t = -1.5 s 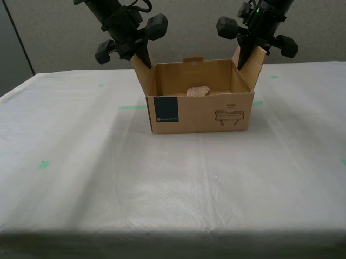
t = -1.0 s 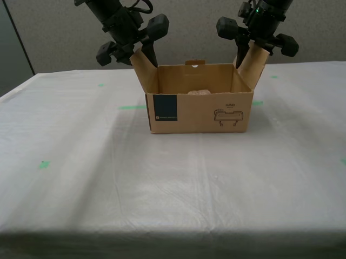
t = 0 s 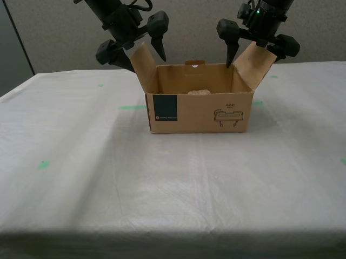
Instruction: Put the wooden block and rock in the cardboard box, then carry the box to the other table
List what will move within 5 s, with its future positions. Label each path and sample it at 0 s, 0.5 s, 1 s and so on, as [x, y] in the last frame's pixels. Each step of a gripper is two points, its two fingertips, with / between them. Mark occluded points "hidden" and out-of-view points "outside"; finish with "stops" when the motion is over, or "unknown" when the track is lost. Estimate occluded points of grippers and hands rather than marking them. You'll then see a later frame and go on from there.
left gripper: [137, 73]/[165, 61] [133, 57]/[162, 44] [129, 40]/[158, 26] [126, 30]/[156, 16] outside outside [71, 23]/[106, 8] [72, 36]/[106, 24] [73, 53]/[107, 44] stops
right gripper: [228, 67]/[257, 73] [231, 49]/[261, 55] [233, 31]/[265, 37] [235, 21]/[268, 26] outside outside [282, 0]/[321, 6] [280, 15]/[320, 22] [278, 34]/[317, 43] stops

